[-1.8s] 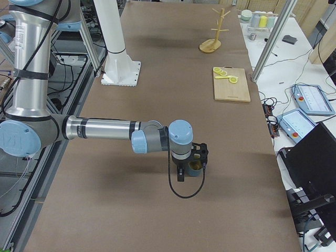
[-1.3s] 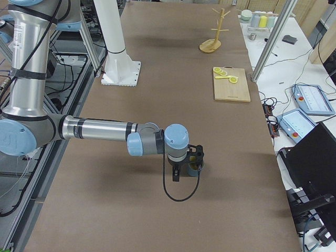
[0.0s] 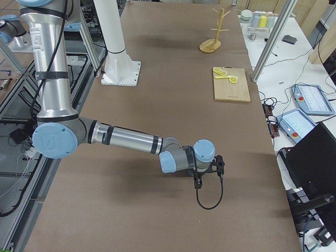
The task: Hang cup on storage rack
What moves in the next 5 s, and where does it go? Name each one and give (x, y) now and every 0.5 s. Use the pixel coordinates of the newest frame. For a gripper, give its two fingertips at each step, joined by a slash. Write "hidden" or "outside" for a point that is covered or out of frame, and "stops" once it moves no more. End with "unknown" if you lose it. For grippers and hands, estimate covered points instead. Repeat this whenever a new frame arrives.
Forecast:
dark teal cup: (194, 168) (194, 168) (195, 150) (195, 121) (185, 97) (179, 83) (177, 79) (176, 74) stops
robot's left gripper: outside outside outside outside/(188, 1) (190, 8)/(188, 10) (191, 24)/(185, 25) (189, 39)/(181, 39) (181, 50)/(172, 51) (177, 58)/(168, 59) (176, 64)/(167, 65) (177, 66)/(168, 67)
robot's right gripper: (196, 167)/(197, 184) (196, 166)/(197, 178) (199, 160)/(199, 160) (197, 121)/(197, 122) (186, 94)/(186, 94) (176, 83)/(176, 83) (175, 77)/(175, 78) (177, 75)/(177, 75) (181, 70)/(181, 75) (188, 72)/(189, 83) (191, 81)/(193, 93)

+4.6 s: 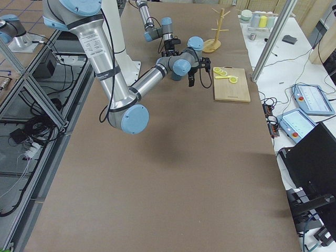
dark teal cup: (176, 74) (176, 73) (177, 71) (177, 70) (179, 68) (191, 56) (202, 45) (213, 35) (224, 25) (224, 22) (222, 20)
robot's left gripper: (176, 64)/(168, 65) (176, 66)/(168, 67) (176, 67)/(168, 68) (176, 69)/(171, 70) (173, 69)/(171, 69) (184, 56)/(183, 56) (201, 39)/(201, 38) (215, 28)/(216, 26) (219, 23)/(221, 20) (219, 18)/(220, 16) (217, 16)/(218, 13)
robot's right gripper: (189, 75)/(190, 86) (192, 82)/(193, 94) (194, 89)/(196, 101) (193, 92)/(195, 104) (193, 93)/(195, 105) (195, 109)/(198, 123) (193, 125)/(196, 140) (192, 131)/(194, 146) (193, 130)/(195, 146) (194, 129)/(196, 144) (195, 128)/(197, 143)

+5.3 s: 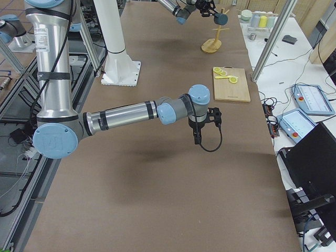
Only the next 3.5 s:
robot's left gripper: (216, 16)/(217, 13) (210, 15)/(216, 6) (203, 10)/(208, 1) (205, 3)/(206, 1) outside/(203, 1) outside/(198, 3) (193, 2)/(192, 6) (190, 1)/(189, 5)
robot's right gripper: (195, 127)/(197, 142) (195, 127)/(197, 142) (196, 127)/(198, 142) (198, 128)/(200, 144) (200, 137)/(203, 154) (200, 150)/(203, 167) (198, 159)/(200, 176) (196, 161)/(198, 178)

